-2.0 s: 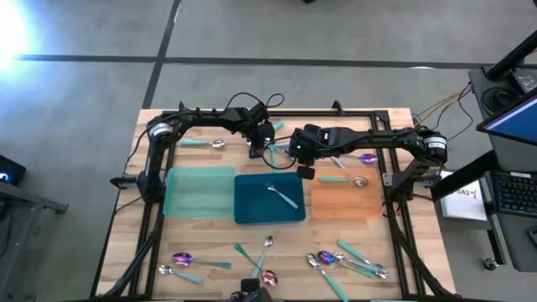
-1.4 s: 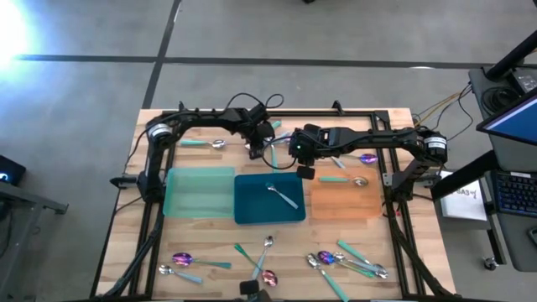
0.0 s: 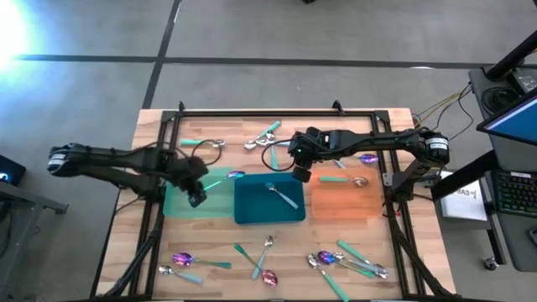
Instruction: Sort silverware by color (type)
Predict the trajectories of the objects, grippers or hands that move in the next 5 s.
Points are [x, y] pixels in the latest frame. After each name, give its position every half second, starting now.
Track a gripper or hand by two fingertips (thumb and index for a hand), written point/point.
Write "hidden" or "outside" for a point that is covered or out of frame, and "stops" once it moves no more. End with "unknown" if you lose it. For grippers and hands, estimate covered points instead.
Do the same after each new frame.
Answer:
iridescent spoon with green handle: [220, 182] [214, 188] [208, 193] stops
silver spoon with mint handle: [203, 143] [203, 143] [203, 143] [203, 143] [203, 143] [203, 143] [203, 143] [204, 144] [214, 140] [232, 135] [252, 140]
robot's left gripper: [203, 190]/[203, 191] [195, 192]/[198, 196] [197, 156]/[202, 162] [191, 149]/[197, 153] [201, 139]/[205, 145] [205, 140]/[209, 146] [203, 140]/[206, 145] [206, 145]/[207, 146] [212, 140]/[213, 140] [240, 130]/[240, 131] [267, 137]/[267, 138]
robot's right gripper: [296, 158]/[298, 154] [296, 158]/[298, 153] [291, 155]/[292, 150] [291, 155]/[292, 150] [291, 155]/[292, 150] [291, 155]/[293, 150] [291, 156]/[293, 151] [292, 156]/[293, 151] [292, 156]/[293, 151] [277, 153]/[279, 149] [264, 150]/[266, 146]

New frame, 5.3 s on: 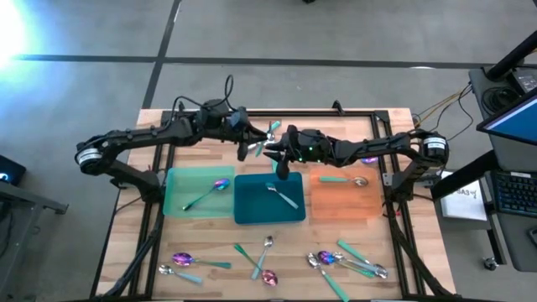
silver spoon with mint handle: [264, 143] [267, 142] [272, 142] [273, 144] [282, 136] [304, 153] [311, 168] [314, 179] stops
robot's left gripper: [267, 136]/[267, 137] [268, 135]/[268, 136] [274, 138]/[274, 139] [276, 137]/[276, 138] [269, 137]/[270, 142] [252, 137]/[254, 142] [251, 143]/[253, 148] [258, 145]/[259, 150] [274, 139]/[275, 144] stops
robot's right gripper: [264, 152]/[265, 148] [264, 151]/[265, 149] [261, 150]/[263, 142] [263, 147]/[263, 145] [271, 141]/[272, 139] [306, 167]/[307, 165] [327, 187]/[328, 185] [327, 192]/[331, 183] [327, 185]/[331, 176] stops

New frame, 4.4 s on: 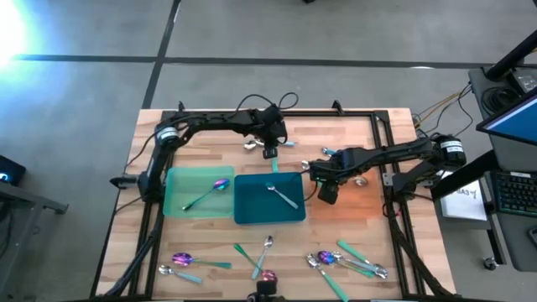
small silver spoon with blue handle: [275, 143] [275, 143] [275, 143] [275, 143] [274, 143] [273, 143] [271, 151] [268, 171] [266, 191] [258, 204] [258, 204]
human hand: outside outside outside outside outside outside outside outside outside [128, 20]/[134, 23] [121, 47]/[127, 50]
robot's left gripper: [277, 138]/[277, 143] [274, 139]/[275, 144] [271, 138]/[271, 143] [263, 143]/[263, 147] [255, 149]/[255, 151] [255, 149]/[255, 149] [260, 161]/[260, 161] [251, 192]/[251, 192] [252, 193]/[252, 194] [249, 192]/[250, 197] [246, 196]/[246, 201]

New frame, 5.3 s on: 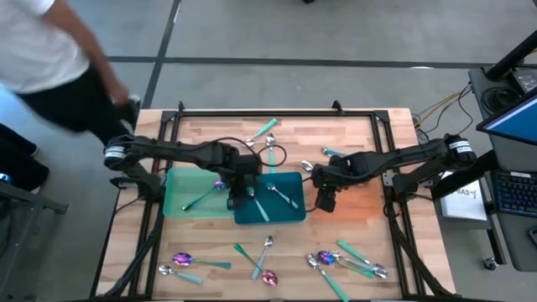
iridescent spoon with green handle: [345, 264] [345, 264] [345, 264] [345, 264] [345, 264] [345, 264] [337, 262] [302, 235] [280, 219] [272, 214] [264, 209]
human hand: [114, 102]/[122, 105] [35, 230]/[45, 235] [81, 223]/[77, 242] outside outside outside outside outside outside outside outside
robot's left gripper: [243, 191]/[243, 196] [238, 193]/[239, 198] [249, 207]/[248, 212] [250, 220]/[249, 225] [251, 220]/[251, 226] [252, 219]/[251, 225] [250, 220]/[250, 226] [261, 228]/[260, 234] [275, 215]/[275, 222] [274, 206]/[275, 213] [267, 197]/[268, 203]
robot's right gripper: [319, 193]/[322, 184] [320, 215]/[324, 205] [340, 255]/[345, 246] [346, 273]/[350, 263] [344, 275]/[347, 264] [345, 267]/[346, 264] [341, 269]/[341, 269] [305, 233]/[305, 232] [274, 210]/[274, 210] [268, 206]/[268, 205] [267, 205]/[267, 204]

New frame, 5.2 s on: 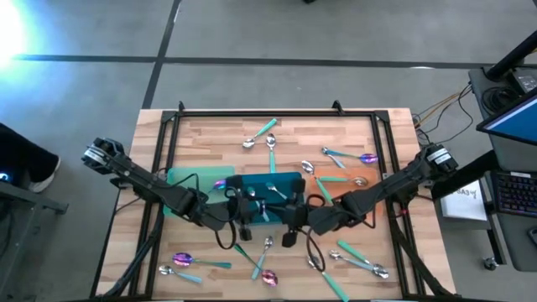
iridescent spoon with green handle: [261, 207] [243, 200] [226, 193] [210, 190] [202, 200] [203, 206] stops
robot's left gripper: [267, 199]/[268, 206] [270, 203]/[270, 205] [264, 197]/[264, 197] [208, 182]/[208, 182] [195, 191]/[195, 191] [193, 190]/[194, 193] [211, 197]/[214, 204] [223, 199]/[226, 206] stops
robot's right gripper: [266, 204]/[266, 204] [264, 207]/[264, 207] [267, 209]/[268, 204] [285, 207]/[287, 197] [302, 209]/[304, 201] [306, 209]/[308, 201] [315, 229]/[318, 222] [344, 242]/[347, 235] [343, 247]/[347, 240] stops

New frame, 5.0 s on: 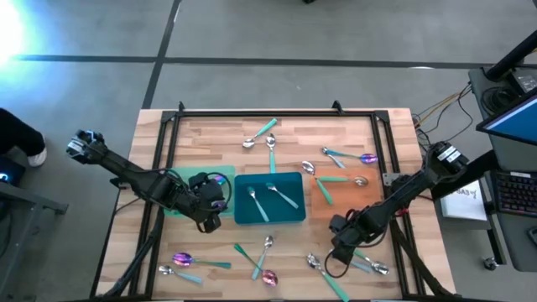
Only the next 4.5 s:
silver spoon with mint handle: [317, 182] [316, 182] [323, 192] [330, 204] [333, 212] stops
silver spoon with mint handle: [364, 258] [364, 258] [365, 257] [365, 252] [366, 244] [353, 210] [345, 192] stops
silver spoon with mint handle: [344, 180] [343, 177] [345, 192] [347, 206] [347, 210] stops
robot's left gripper: [224, 200]/[227, 207] [224, 200]/[227, 207] [224, 200]/[227, 207] [225, 200]/[227, 207] [225, 200]/[227, 207] [225, 200]/[227, 207] [225, 200]/[227, 207] [225, 209]/[228, 217] [217, 242]/[218, 249] [192, 268]/[193, 276]
robot's right gripper: [343, 247]/[346, 242] [344, 247]/[347, 242] [345, 247]/[347, 243] [345, 248]/[347, 245] [346, 248]/[347, 245] [334, 199]/[336, 195] [331, 186]/[332, 182] [331, 189]/[333, 182] [330, 201]/[332, 194] [330, 208]/[332, 202]

